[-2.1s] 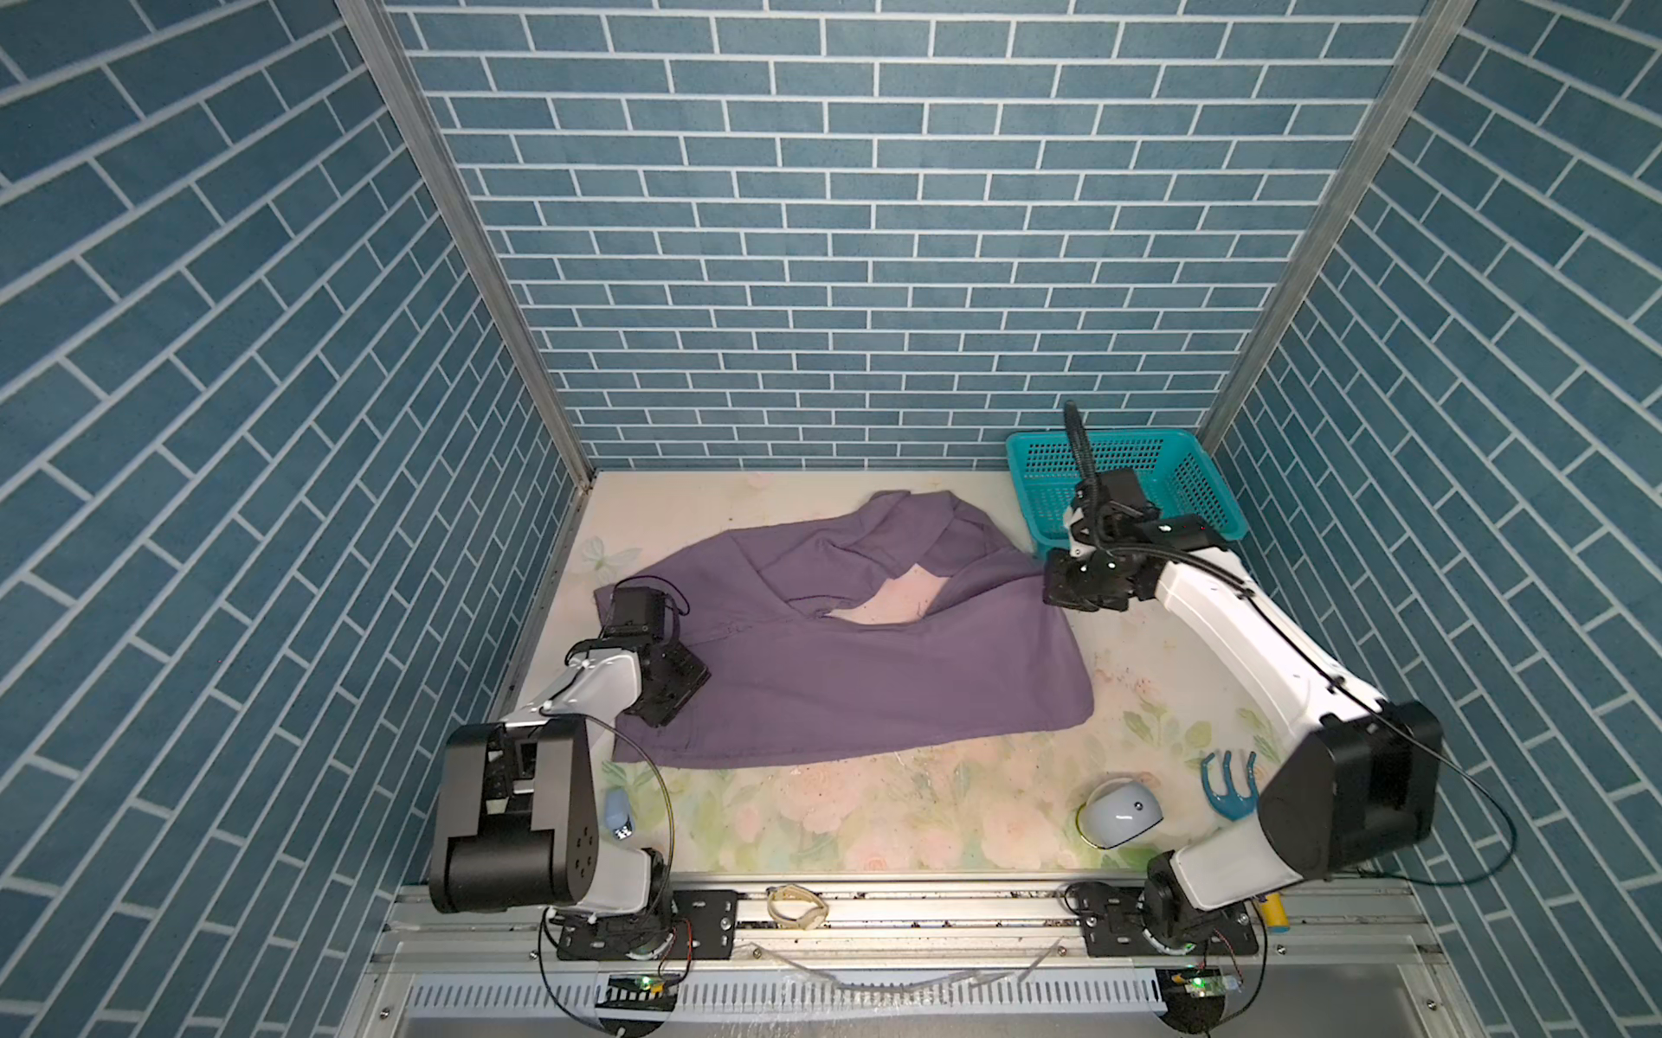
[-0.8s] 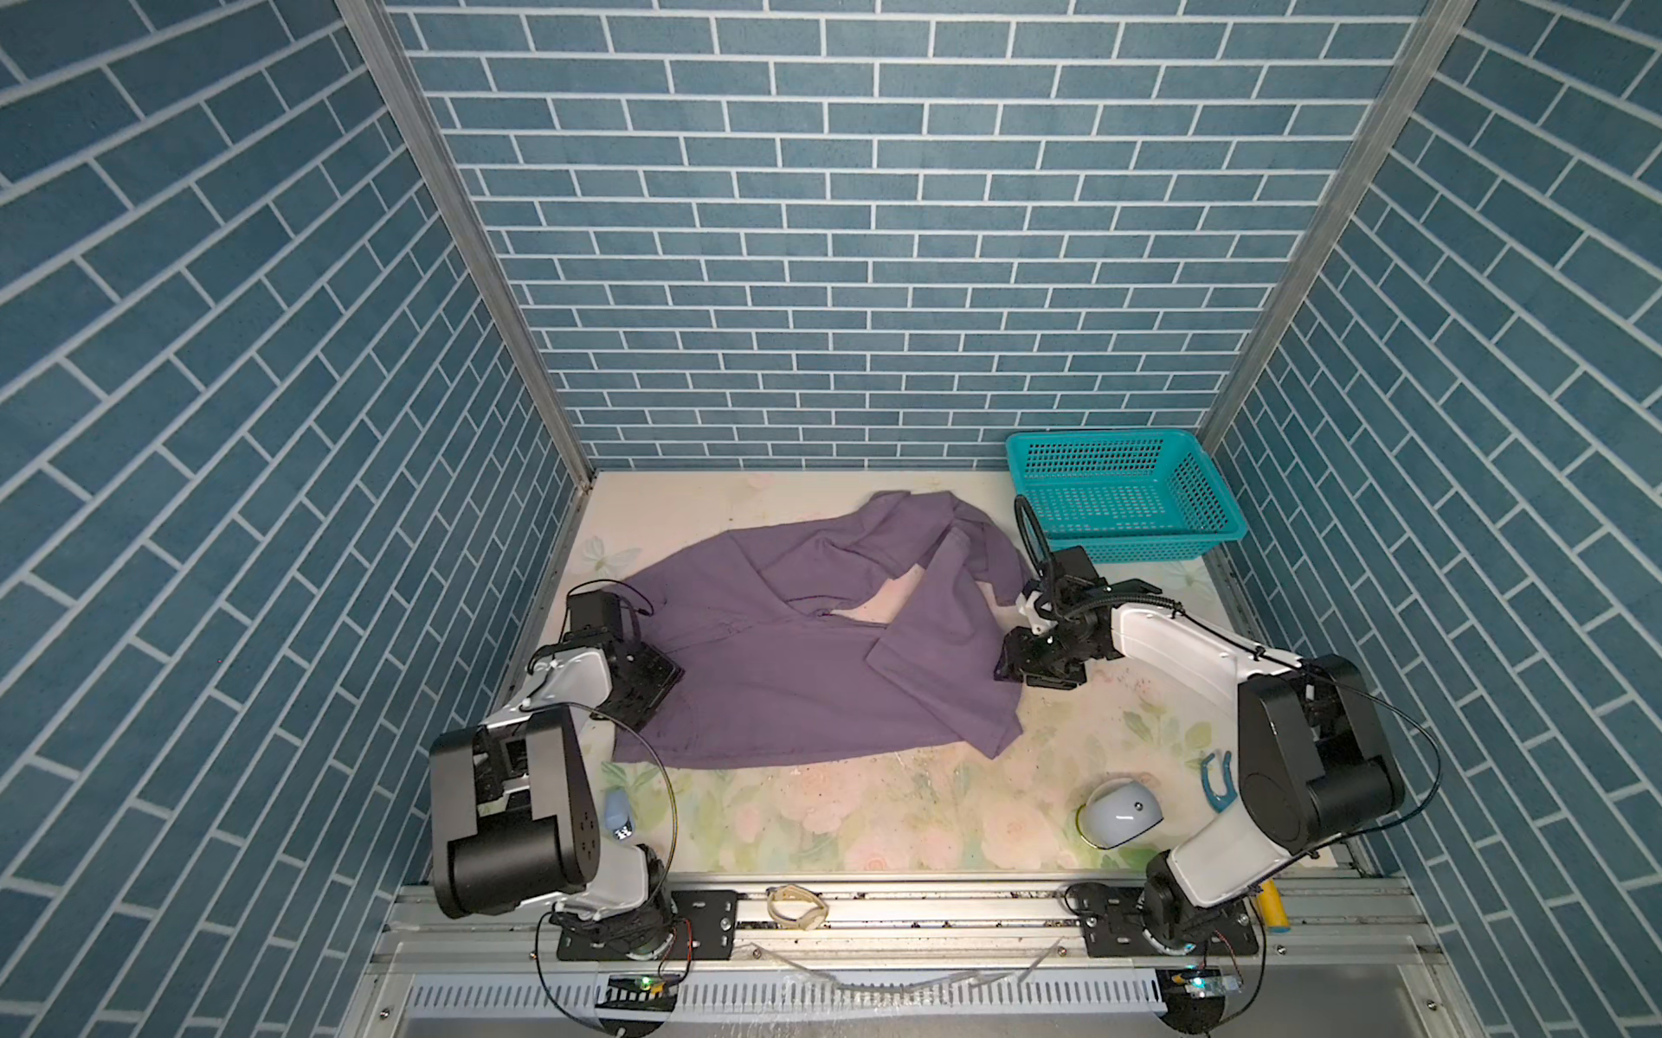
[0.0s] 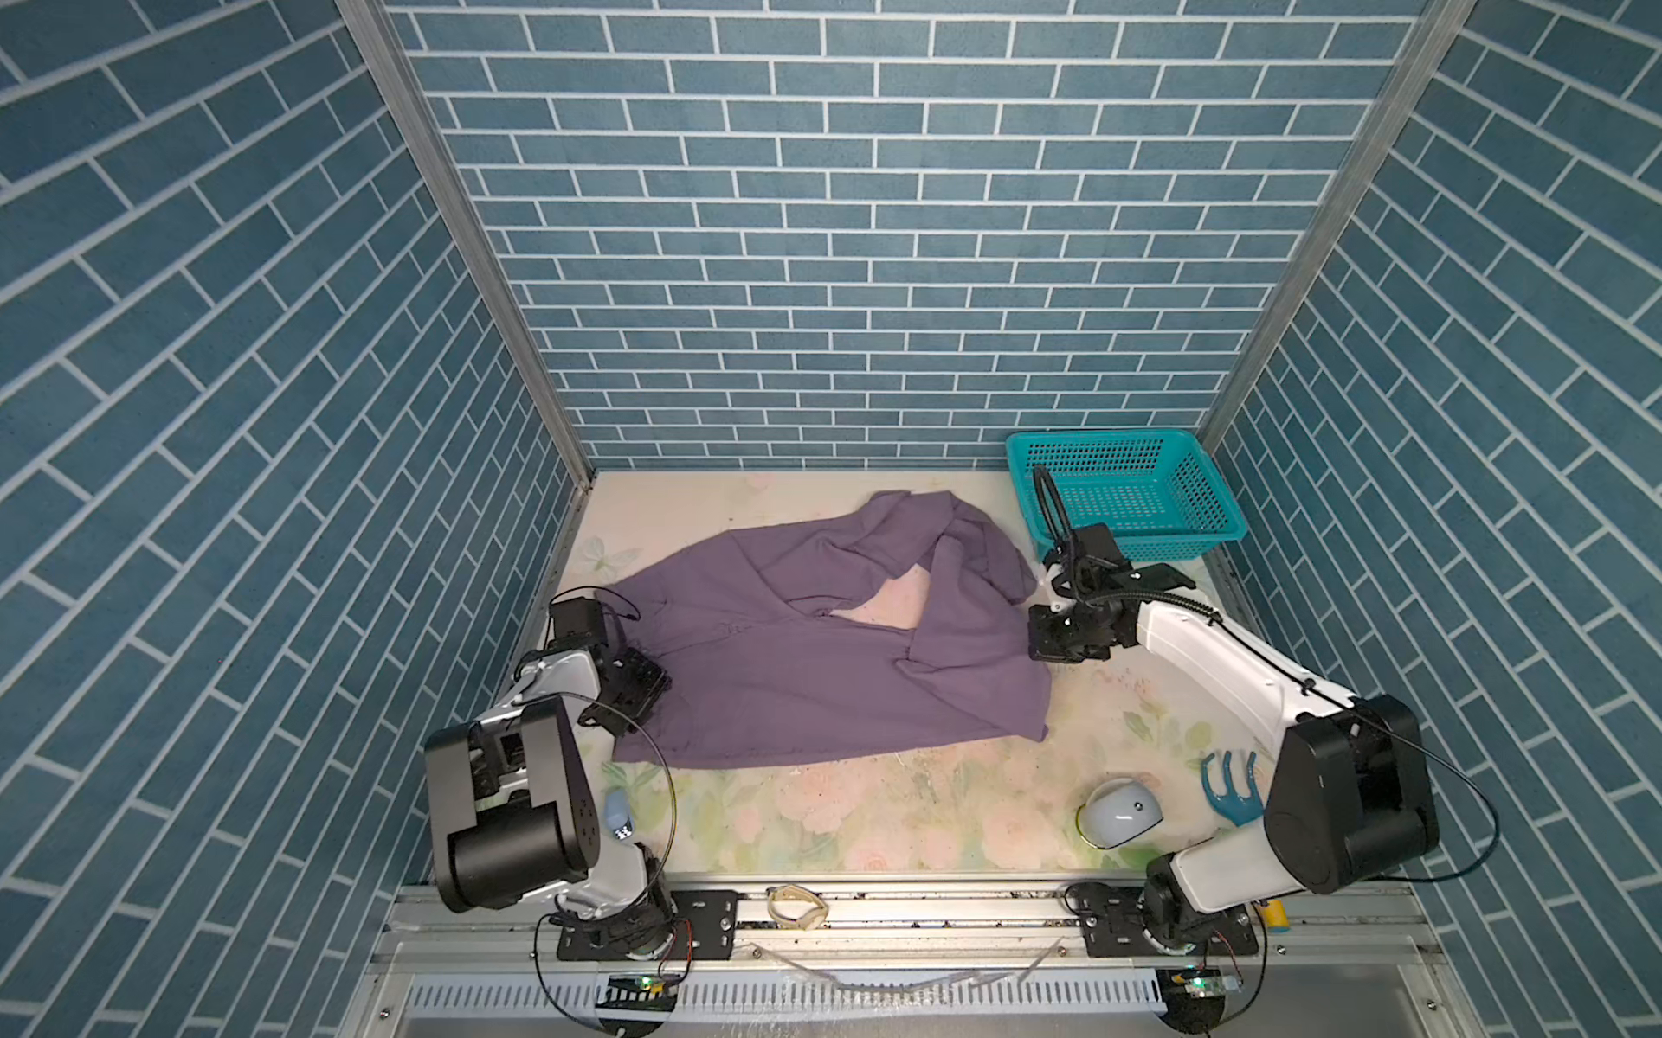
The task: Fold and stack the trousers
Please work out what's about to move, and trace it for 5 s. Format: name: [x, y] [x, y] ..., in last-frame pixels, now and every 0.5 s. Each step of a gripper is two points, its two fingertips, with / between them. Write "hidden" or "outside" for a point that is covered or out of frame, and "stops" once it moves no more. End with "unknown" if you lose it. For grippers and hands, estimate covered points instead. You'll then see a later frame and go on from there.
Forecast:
purple trousers: [823, 636] [834, 641] [834, 657] [834, 662] [834, 662] [836, 662] [848, 664] [852, 664] [852, 664] [855, 664] [869, 665]
robot's left gripper: [654, 710]/[669, 688] [659, 706]/[663, 700] [612, 732]/[612, 732] [613, 712]/[619, 706] [690, 720]/[698, 714] [696, 720]/[702, 715] [697, 713]/[703, 709] [698, 712]/[703, 708] [688, 714]/[693, 710] [676, 721]/[681, 717] [620, 743]/[627, 737]
robot's right gripper: [1035, 650]/[1036, 650] [1163, 636]/[1165, 636] [1157, 688]/[1208, 723] [1141, 672]/[1188, 709] [1145, 661]/[1161, 673] [1184, 674]/[1188, 678] [1192, 692]/[1211, 713] [1146, 654]/[1147, 654] [1128, 659]/[1128, 659] [1148, 628]/[1149, 628] [1217, 654]/[1218, 655]

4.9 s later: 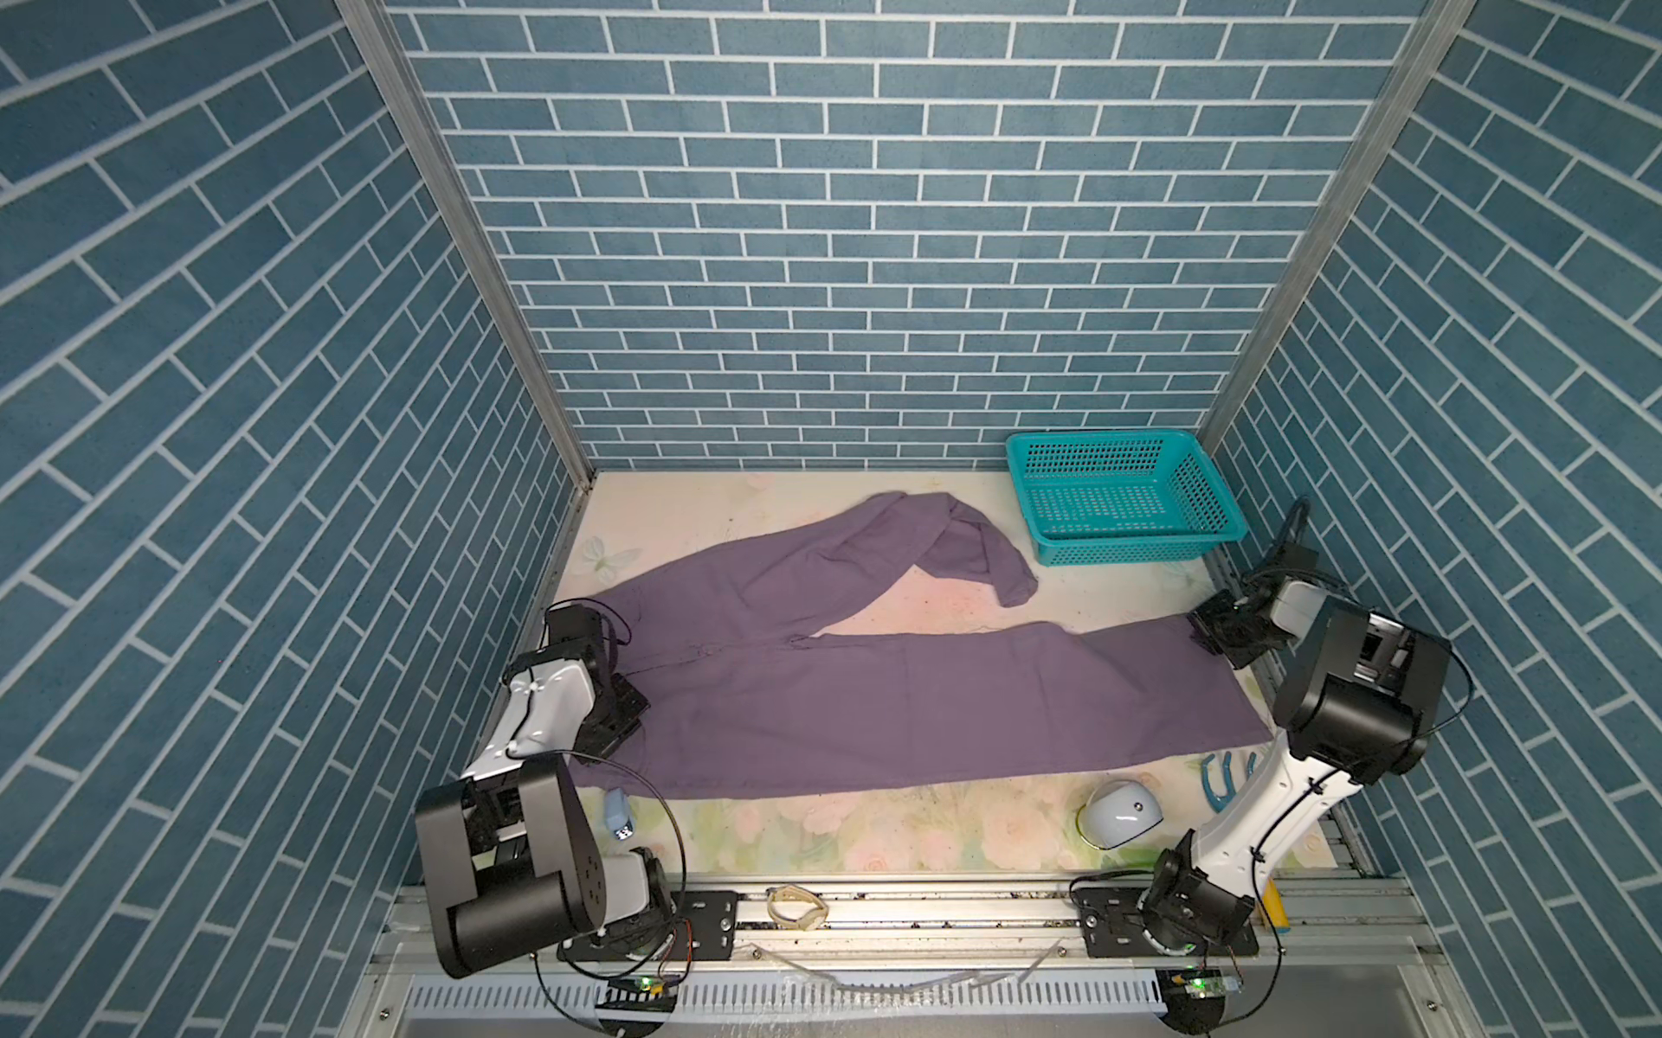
purple trousers: [867, 664] [875, 667] [875, 667] [875, 667] [868, 671] [831, 690] [824, 698] [817, 698] [811, 692] [804, 712] [821, 714]
small light blue object: [618, 815] [618, 815] [618, 815] hidden hidden [605, 828] [599, 832] [593, 837] [590, 841] [590, 841] hidden
robot's left gripper: [618, 741]/[625, 734] [644, 721]/[662, 705] [718, 689]/[755, 667] [788, 623]/[820, 608] [789, 653]/[794, 650] [711, 718]/[716, 714] [698, 732]/[706, 726] [676, 733]/[682, 727] [658, 728]/[663, 722] [656, 737]/[660, 732] [714, 712]/[718, 710]
robot's right gripper: [1194, 637]/[1195, 638] [1202, 616]/[1205, 619] [1070, 586]/[1086, 591] [1068, 598]/[1080, 602] [1070, 595]/[1082, 599] [1034, 609]/[1055, 613] [1001, 586]/[1017, 588] [1015, 532]/[1016, 532] [1017, 431]/[1018, 431] [1071, 611]/[1072, 612] [1180, 679]/[1181, 680]

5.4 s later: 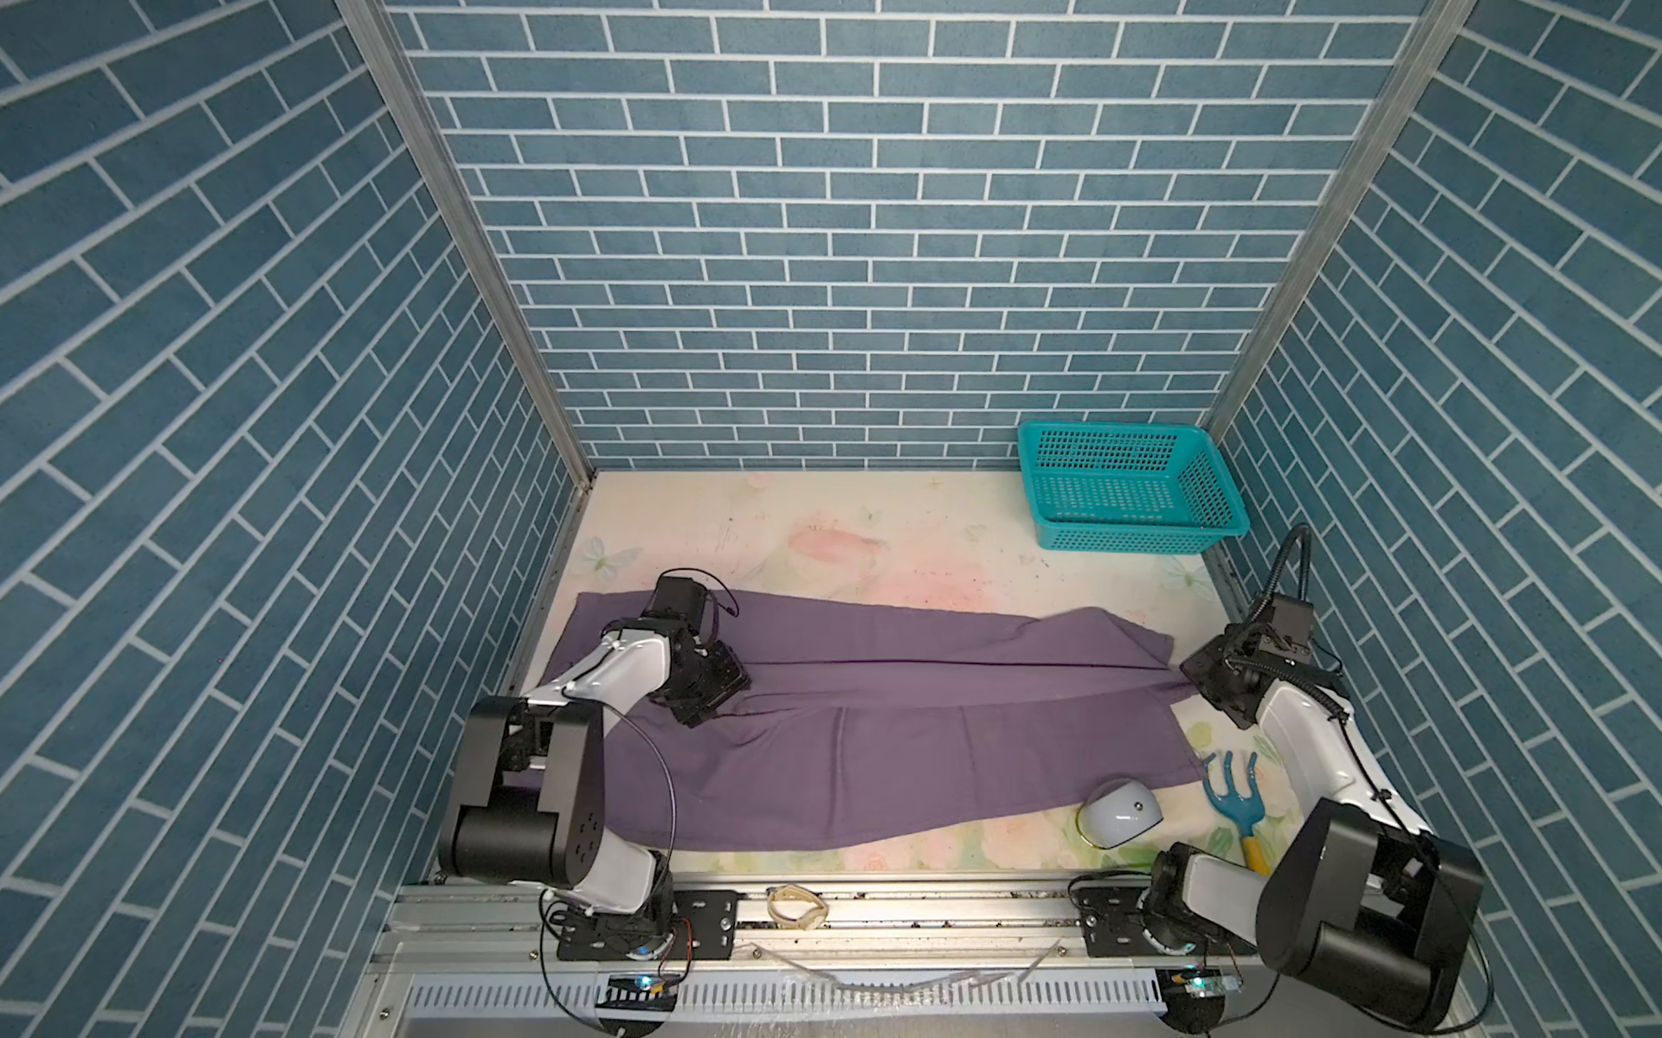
robot's left gripper: [719, 708]/[748, 684] [716, 623]/[746, 604] [720, 633]/[756, 615] [738, 612]/[738, 612] [688, 596]/[689, 596] [681, 599]/[681, 599] [659, 607]/[674, 596] [732, 633]/[742, 629] [734, 692]/[768, 679] [747, 689]/[768, 680] [759, 697]/[759, 697]
robot's right gripper: [1208, 679]/[1209, 680] [1206, 666]/[1207, 667] [1203, 664]/[1204, 665] [1190, 649]/[1191, 650] [1129, 503]/[1130, 503] [1110, 620]/[1111, 620] [1081, 631]/[1102, 645] [1083, 592]/[1103, 607] [1076, 603]/[1097, 617] [1079, 600]/[1080, 600] [1141, 571]/[1141, 571]

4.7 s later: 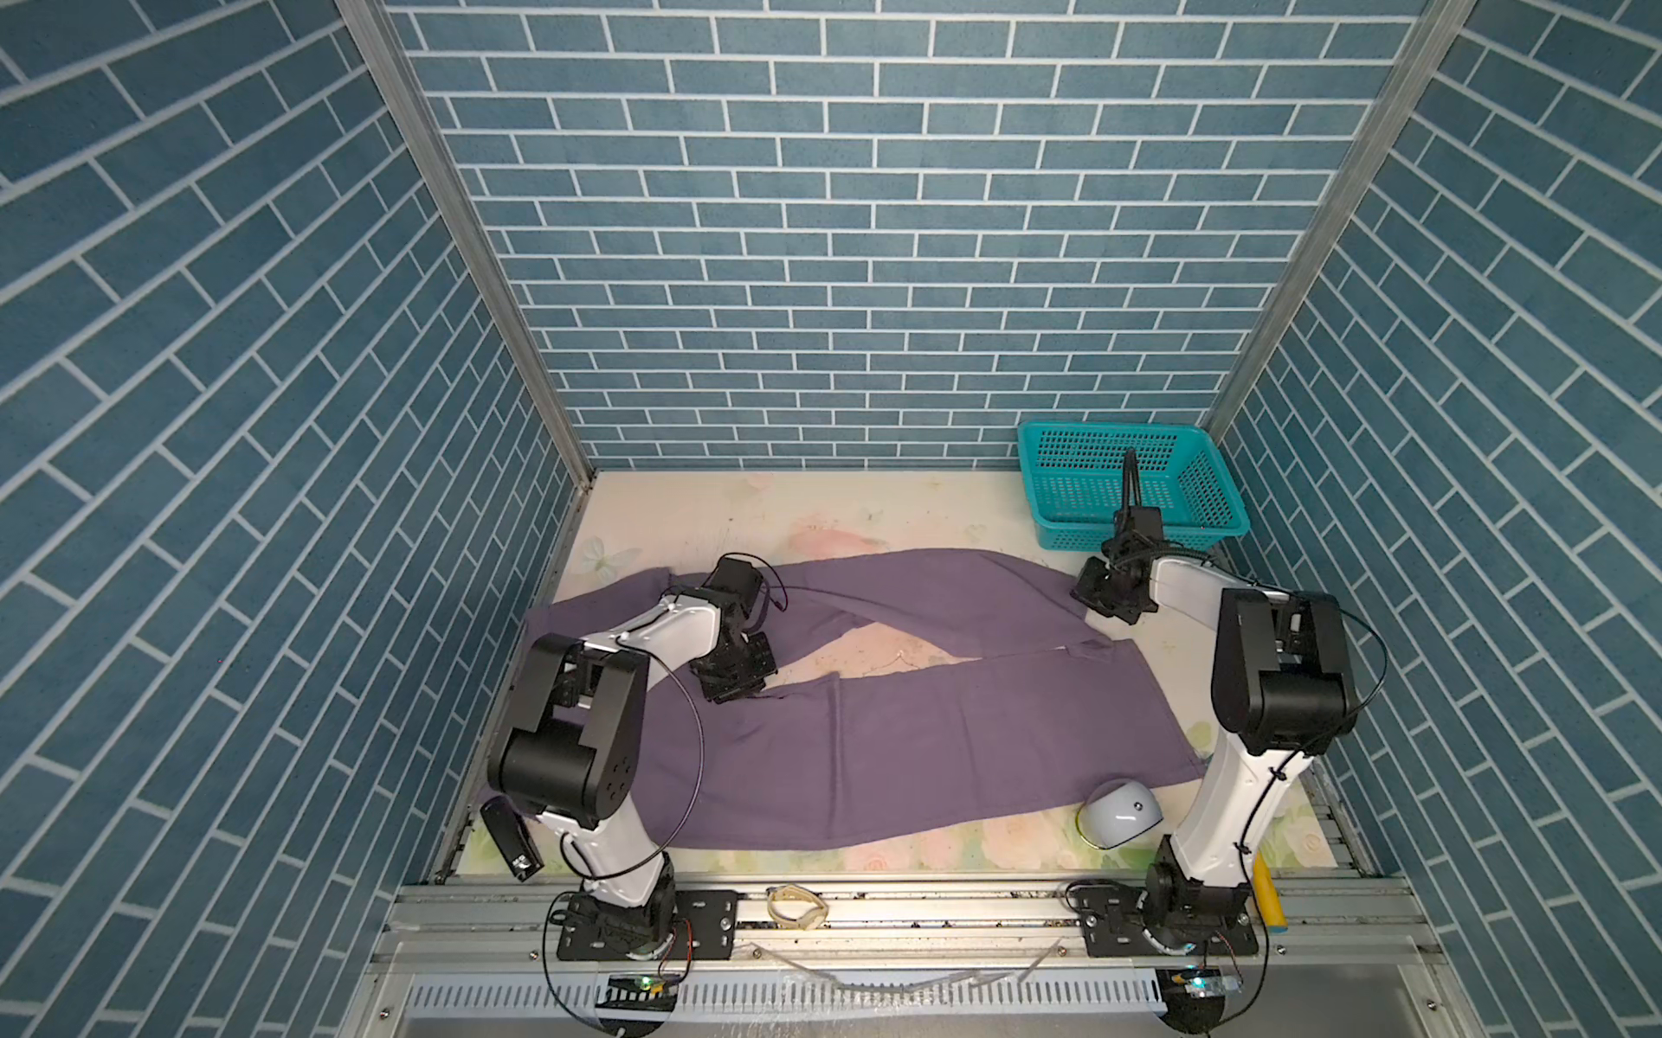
robot's left gripper: [755, 691]/[760, 689] [756, 702]/[756, 702] [735, 716]/[769, 696] [745, 673]/[778, 654] [743, 667]/[775, 647] [750, 659]/[781, 639] [805, 609]/[837, 593] [813, 613]/[844, 599] [811, 618]/[842, 603] [810, 618]/[840, 602] [797, 606]/[829, 590]
robot's right gripper: [1088, 597]/[1088, 597] [1169, 561]/[1170, 561] [1150, 562]/[1172, 576] [1146, 665]/[1165, 678] [1155, 714]/[1156, 714] [1195, 721]/[1195, 722] [1199, 664]/[1215, 684] [1152, 645]/[1169, 665] [1165, 643]/[1166, 645] [1185, 628]/[1186, 629] [1205, 617]/[1228, 634]

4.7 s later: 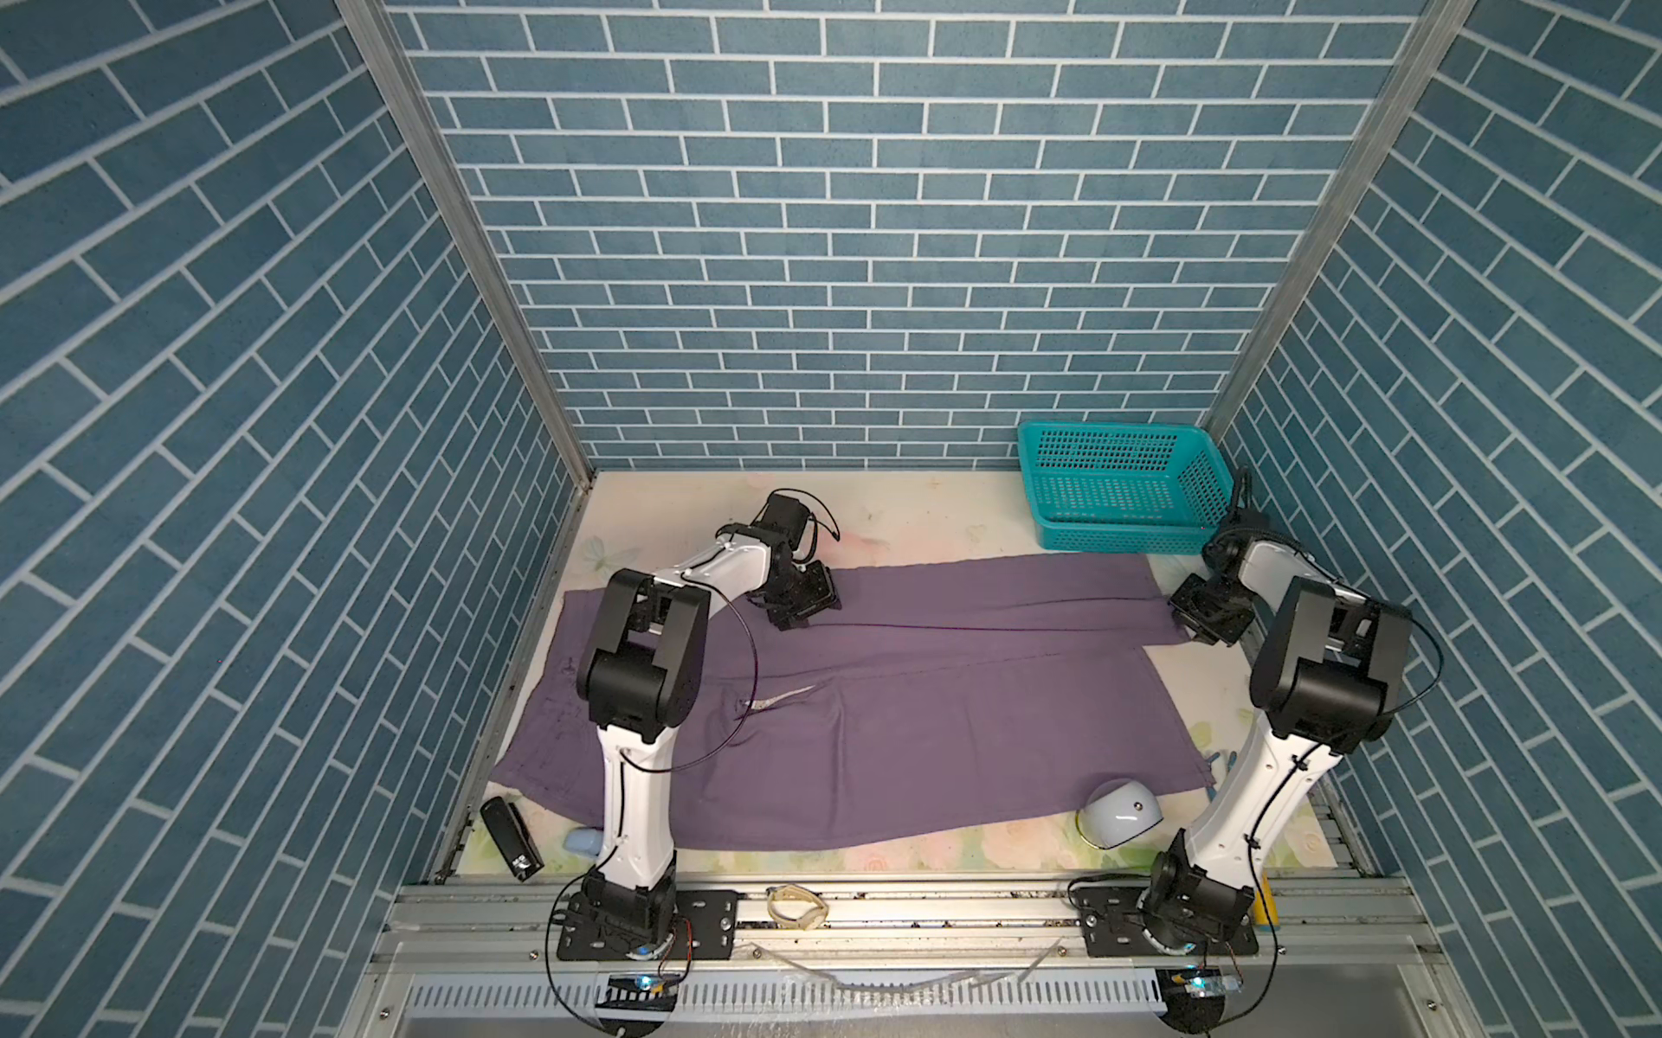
purple trousers: [852, 698] [852, 698] [852, 698] [874, 696] [888, 693] stops
robot's left gripper: [810, 617]/[839, 602] [789, 583]/[822, 567] [750, 632]/[783, 613] [711, 645]/[745, 621] [645, 669]/[683, 634] [629, 686]/[664, 649] [635, 723]/[672, 683] [643, 731]/[679, 690] stops
robot's right gripper: [1182, 628]/[1194, 637] [1195, 640]/[1210, 651] [1125, 667]/[1138, 675] [1160, 668]/[1173, 681] [1176, 667]/[1189, 681] [1226, 695]/[1259, 727] [1223, 758]/[1251, 792] [1228, 775]/[1249, 805] [1233, 774]/[1240, 784] [1230, 761]/[1256, 799] [1223, 760]/[1242, 793]

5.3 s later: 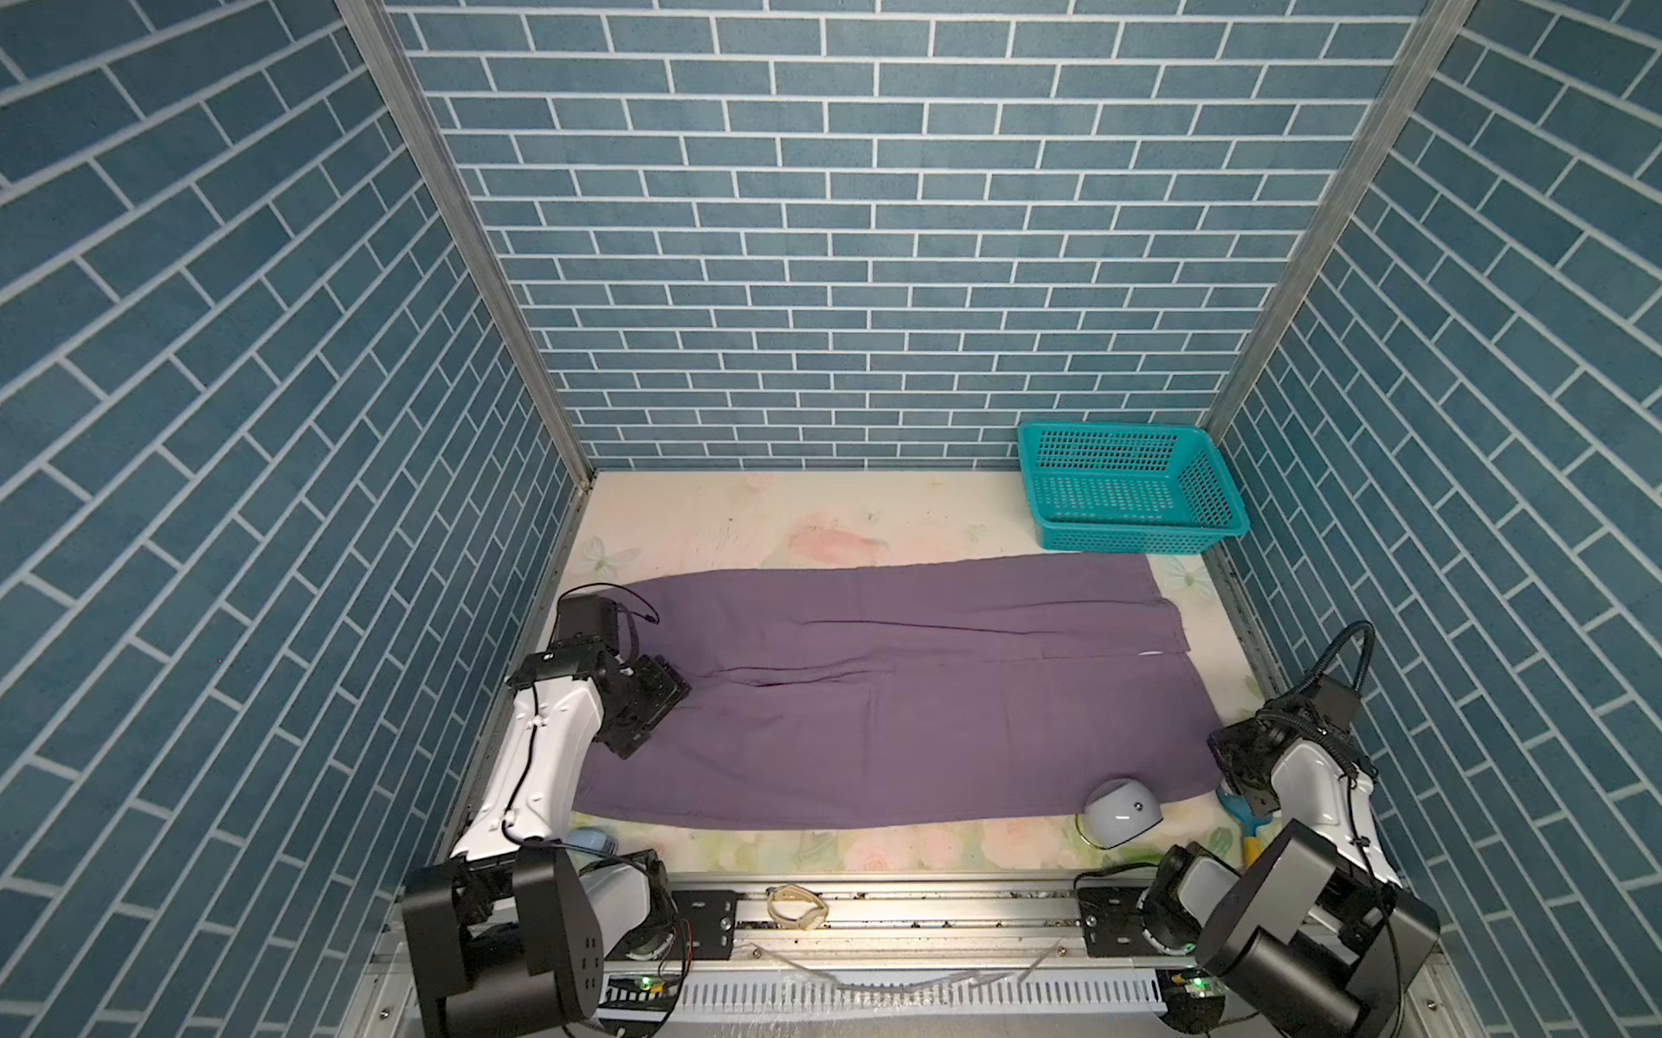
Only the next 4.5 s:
purple trousers: [888, 693] [886, 693] [873, 685] [873, 685] [873, 685] [873, 683] [873, 648] [874, 642] stops
robot's left gripper: [652, 731]/[686, 692] [639, 732]/[672, 693] [584, 783]/[623, 720] [548, 805]/[579, 734] [535, 803]/[559, 749] [551, 781]/[556, 770] [499, 720]/[499, 717] [479, 675]/[480, 672] [510, 619]/[511, 616] [523, 618]/[523, 616]
robot's right gripper: [1227, 765]/[1229, 770] [1219, 751]/[1221, 754] [1232, 709]/[1233, 712] [1227, 705]/[1228, 709] [1224, 706]/[1226, 710] [1224, 709]/[1225, 713] [1261, 671]/[1263, 675] [1270, 635]/[1272, 639] [1257, 577]/[1258, 580] [1266, 568]/[1268, 570]

